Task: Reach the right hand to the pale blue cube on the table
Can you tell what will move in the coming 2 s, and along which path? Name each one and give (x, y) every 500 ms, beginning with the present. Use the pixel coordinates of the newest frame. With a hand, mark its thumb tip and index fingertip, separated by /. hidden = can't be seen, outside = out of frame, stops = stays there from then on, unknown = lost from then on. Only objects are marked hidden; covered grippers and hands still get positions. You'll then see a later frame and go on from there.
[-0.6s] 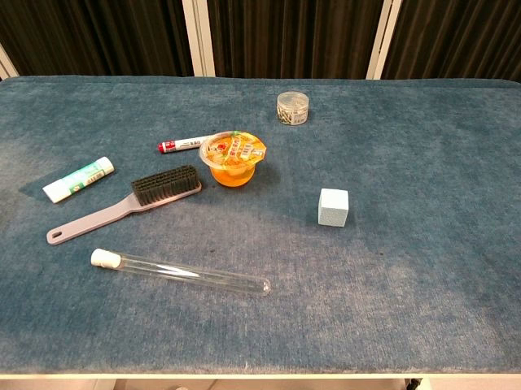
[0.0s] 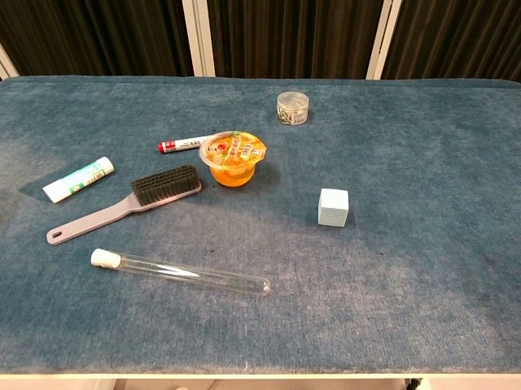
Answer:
pale blue cube: (333, 207) (333, 207) (333, 207) (333, 207) (335, 165)
right robot hand: outside (501, 223)/(461, 144) (374, 219)/(351, 172) (346, 230)/(331, 191) (336, 184)/(338, 147)

